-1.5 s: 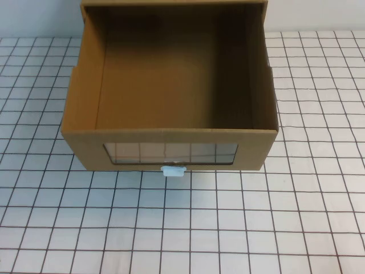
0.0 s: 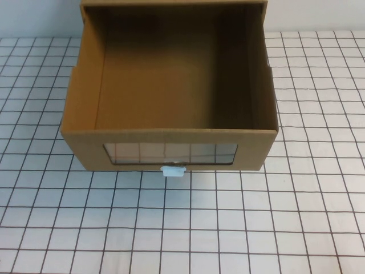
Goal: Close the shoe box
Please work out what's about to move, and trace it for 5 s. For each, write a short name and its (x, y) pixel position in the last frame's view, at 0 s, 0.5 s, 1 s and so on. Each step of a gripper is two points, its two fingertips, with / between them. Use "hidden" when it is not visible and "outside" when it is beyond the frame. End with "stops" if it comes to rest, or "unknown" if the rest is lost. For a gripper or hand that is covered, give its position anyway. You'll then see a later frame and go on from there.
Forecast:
robot's left gripper: (0, 266)/(0, 266) outside outside outside outside outside outside outside outside outside outside
robot's right gripper: outside outside outside outside outside outside outside (320, 26)/(320, 26) (199, 160)/(199, 160) outside (127, 241)/(127, 240)

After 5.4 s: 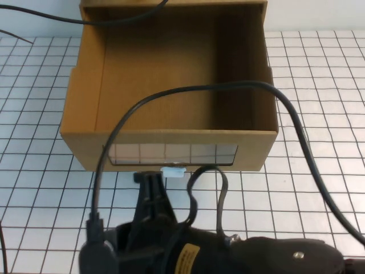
brown cardboard shoe box drawer: (171, 90) (171, 90) (171, 90) (171, 90) (175, 77) (175, 60) (176, 50) (176, 48) (175, 46) stops
robot's right gripper: (107, 240)/(107, 240) (109, 195)/(109, 195) (125, 176)/(125, 176) (121, 198)/(121, 198) (129, 144)/(129, 144) (136, 95)/(136, 95) (136, 71)/(136, 71) (134, 66)/(134, 66) (124, 56)/(124, 56) (164, 52)/(164, 52) (180, 41)/(180, 41)

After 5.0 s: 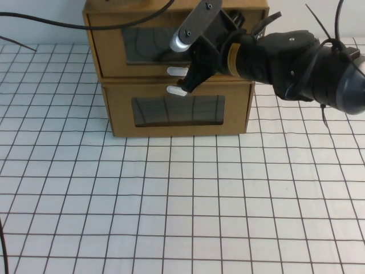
robot's right gripper: (180, 41)/(180, 41) (155, 18)/(155, 18) outside outside outside outside outside outside outside outside outside

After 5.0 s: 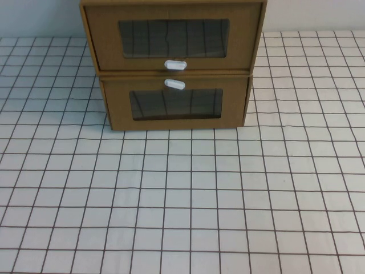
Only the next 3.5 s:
robot's left gripper: outside outside outside outside (4, 266)/(5, 266) stops

